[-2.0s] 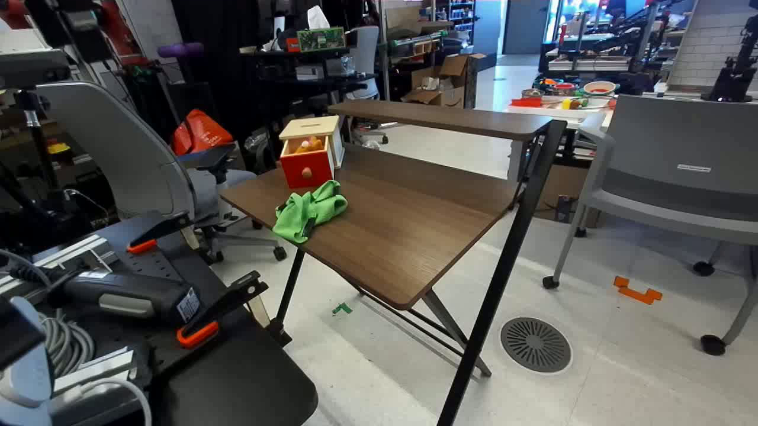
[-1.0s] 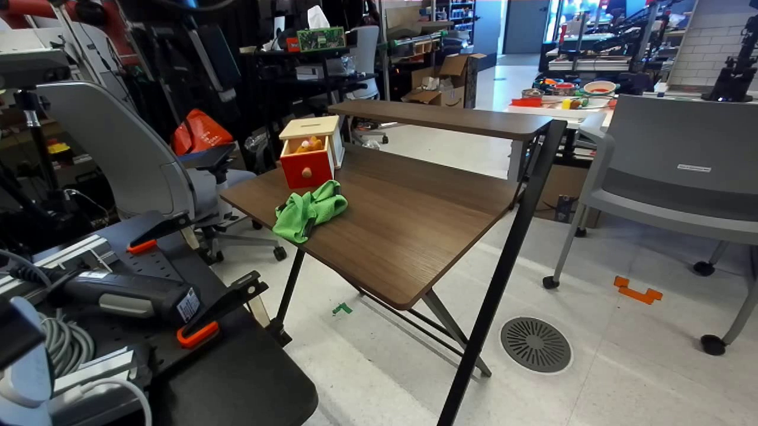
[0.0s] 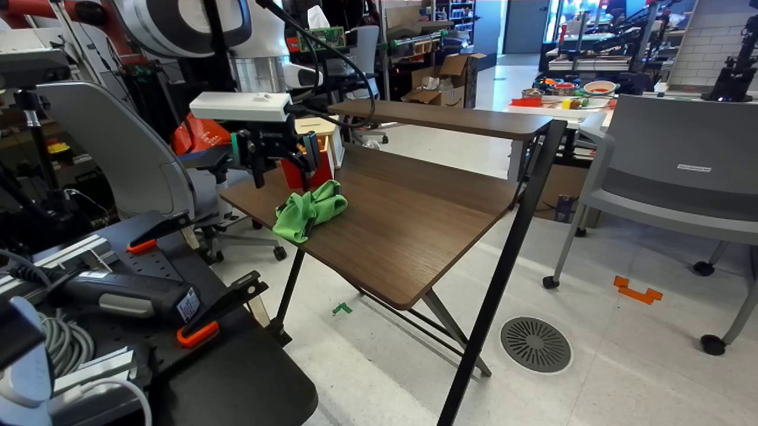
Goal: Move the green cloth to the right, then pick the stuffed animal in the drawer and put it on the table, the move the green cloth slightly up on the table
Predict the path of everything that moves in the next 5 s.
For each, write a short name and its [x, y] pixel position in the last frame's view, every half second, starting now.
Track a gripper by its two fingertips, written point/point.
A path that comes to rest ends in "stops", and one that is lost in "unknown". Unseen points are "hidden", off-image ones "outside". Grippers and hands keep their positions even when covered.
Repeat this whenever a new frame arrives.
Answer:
green cloth: [309, 211] [309, 211] [309, 211] [310, 210] [311, 207] [320, 191] [364, 179] [376, 191] [366, 212] [371, 213] [374, 212]
gripper: [306, 189]/[263, 187] [306, 193]/[265, 193] [308, 205]/[275, 203] [301, 208]/[290, 207] [296, 202]/[295, 202] [306, 171]/[305, 171] [353, 133]/[351, 132] [363, 144]/[361, 144] [347, 181]/[345, 180] [350, 194]/[346, 192] [368, 194]/[342, 185]

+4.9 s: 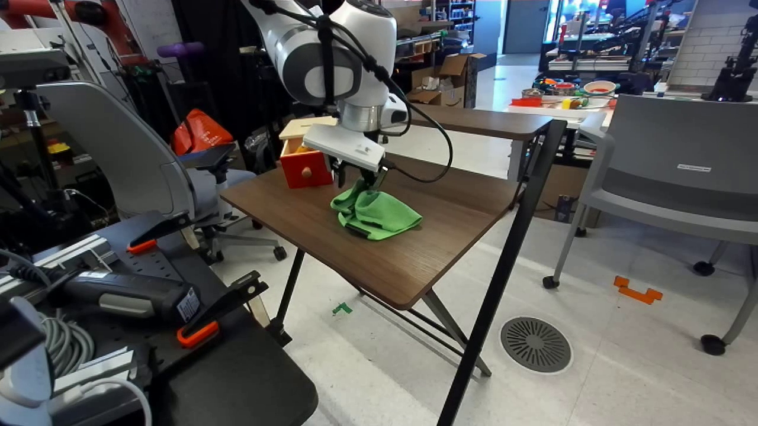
gripper: [365, 196]/[343, 187] [361, 162]/[322, 150] [315, 121]/[275, 117] [300, 131]/[264, 132] [318, 139]/[284, 141] [319, 141]/[285, 143] [320, 143]/[287, 145] [319, 147]/[293, 149] [310, 151]/[303, 151] [308, 150]/[306, 150] [313, 137]/[311, 137]

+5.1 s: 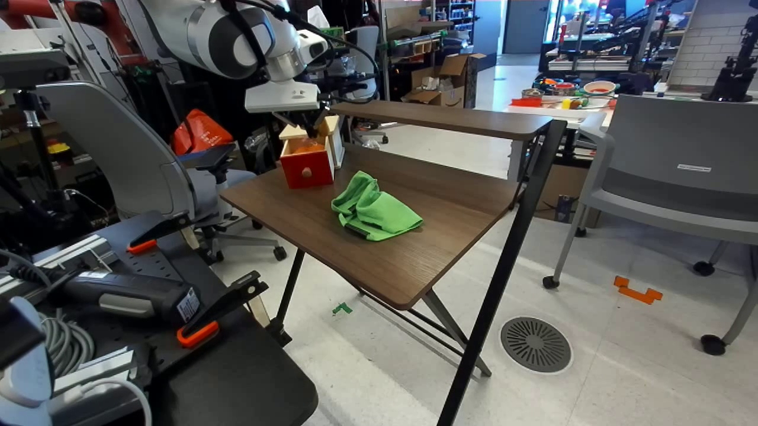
green cloth: [375, 209] [375, 209] [375, 209] [375, 209] [376, 209] [379, 209] [382, 209] [388, 208] [403, 202] [417, 197] [425, 194]
small orange stuffed animal: [315, 133] [333, 150] [342, 171] [338, 189] stops
gripper: [316, 135]/[313, 135] [342, 146]/[340, 146] [341, 179]/[338, 179] [344, 187]/[325, 185] [355, 168]/[318, 166] [374, 195]/[335, 190] [370, 224]/[333, 215] [388, 226]/[352, 215] [405, 222]/[370, 209] [419, 214]/[385, 202] [421, 200]/[387, 188]

